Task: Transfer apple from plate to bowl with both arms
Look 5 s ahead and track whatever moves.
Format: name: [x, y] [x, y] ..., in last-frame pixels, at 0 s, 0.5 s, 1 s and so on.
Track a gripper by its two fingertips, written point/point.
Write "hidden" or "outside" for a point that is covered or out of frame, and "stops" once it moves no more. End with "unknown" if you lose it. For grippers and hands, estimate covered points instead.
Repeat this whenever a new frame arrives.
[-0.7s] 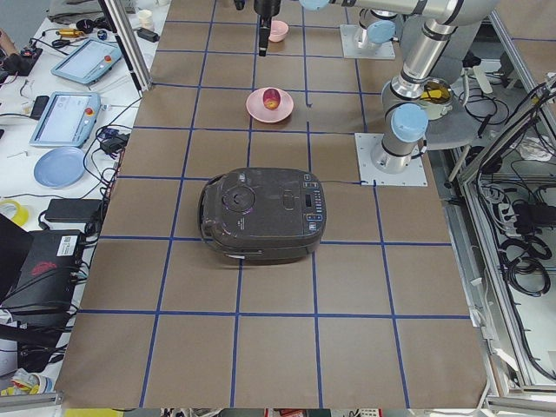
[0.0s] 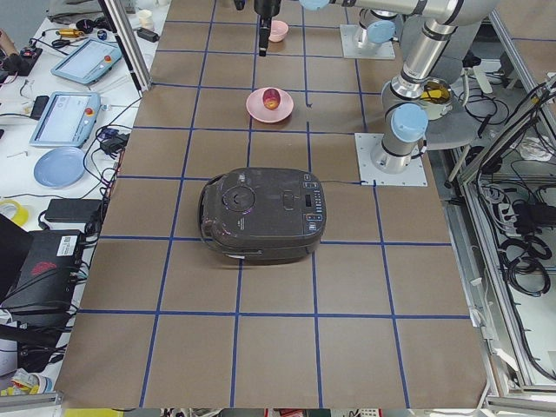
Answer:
right gripper (near arm): [262, 56]/[262, 52] [263, 55]/[263, 51] [263, 53]/[263, 49] [263, 53]/[263, 49] [262, 54]/[262, 51] [261, 57]/[261, 53] [265, 69]/[265, 63] [269, 80]/[269, 72] [271, 95]/[271, 85] [271, 104]/[271, 93] [270, 106]/[270, 94]

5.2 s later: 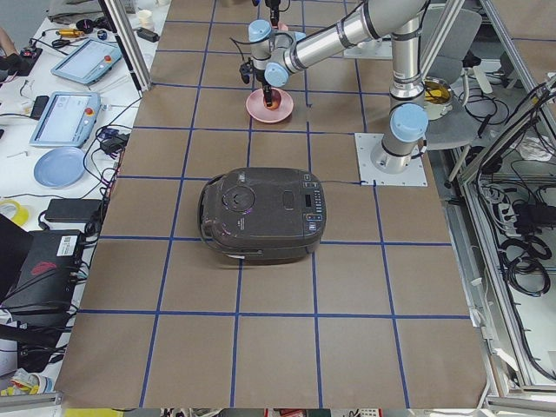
red apple: [272, 99] [264, 86] [256, 73] hidden hidden hidden hidden hidden [273, 62] stops
small pink bowl: [276, 31] hidden hidden hidden hidden [274, 63] stops
right gripper (near arm): [269, 106]/[270, 95] [261, 92]/[263, 82] [254, 79]/[256, 69] [259, 72]/[260, 63] [264, 64]/[265, 56] [270, 57]/[270, 49] [271, 59]/[271, 51] [272, 62]/[272, 53] [271, 61]/[271, 52] [268, 44]/[270, 35] [274, 34]/[278, 28]
left gripper (far arm): [275, 28]/[275, 23] [275, 28]/[275, 24] [275, 29]/[275, 25] [274, 37]/[274, 34] [273, 46]/[273, 42] [273, 54]/[273, 50] outside outside outside outside outside

